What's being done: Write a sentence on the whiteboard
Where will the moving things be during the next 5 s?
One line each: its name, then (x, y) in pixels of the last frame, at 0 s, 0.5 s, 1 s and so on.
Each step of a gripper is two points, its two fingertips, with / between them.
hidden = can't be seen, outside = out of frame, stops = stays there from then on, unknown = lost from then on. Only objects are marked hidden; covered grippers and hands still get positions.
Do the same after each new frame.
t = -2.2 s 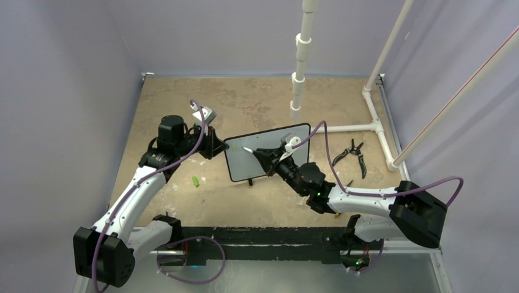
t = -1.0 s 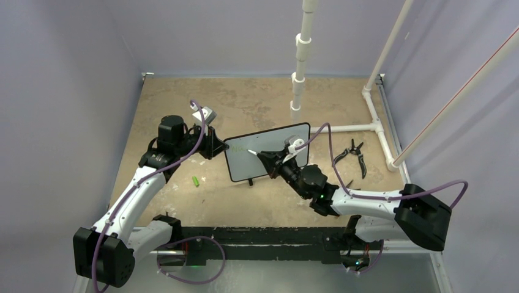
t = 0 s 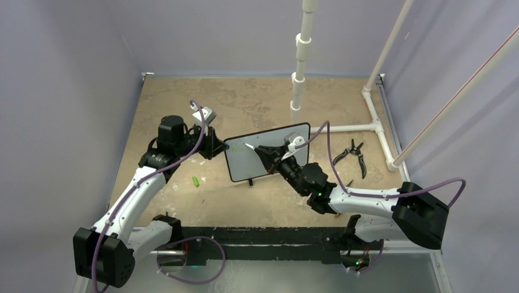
robot's left gripper: (226, 144)/(228, 145) (226, 144)/(228, 145) (226, 144)/(228, 145) (226, 144)/(228, 145) (226, 144)/(228, 145) (226, 143)/(227, 145) (224, 143)/(228, 146) (218, 132)/(231, 142) (237, 130)/(244, 137) (240, 133)/(244, 137) (243, 135)/(244, 137)

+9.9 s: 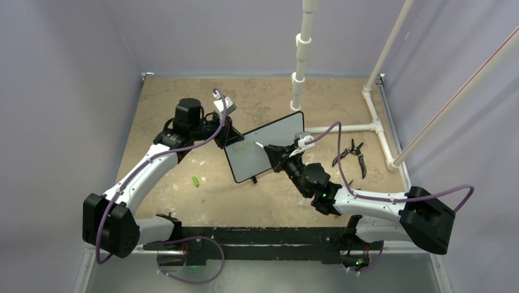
robot's left gripper: (243, 136)/(244, 137) (243, 135)/(244, 137) (245, 128)/(252, 139) (251, 130)/(255, 137) (253, 133)/(254, 134) stops

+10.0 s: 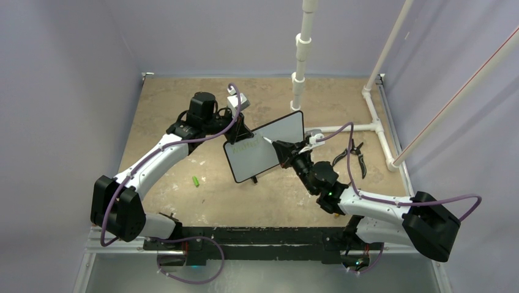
white marker pen: (272, 142) (275, 141) (276, 143) (277, 146) (278, 148) (290, 140) (291, 138) (289, 142) (288, 141) stops
robot's left gripper: (253, 133)/(254, 134) (253, 133)/(254, 134) (253, 133)/(254, 134) (253, 133)/(254, 134) (252, 132)/(254, 135) (249, 124)/(258, 135) (259, 116)/(270, 128) (265, 123)/(270, 129) (268, 127)/(269, 128) stops
robot's right gripper: (275, 141)/(276, 140) (277, 139)/(279, 139) (278, 141)/(279, 141) (279, 146)/(280, 146) (280, 145)/(281, 145) (292, 138)/(293, 138) (292, 137)/(293, 136) (291, 141)/(292, 140) (289, 140)/(291, 139) stops

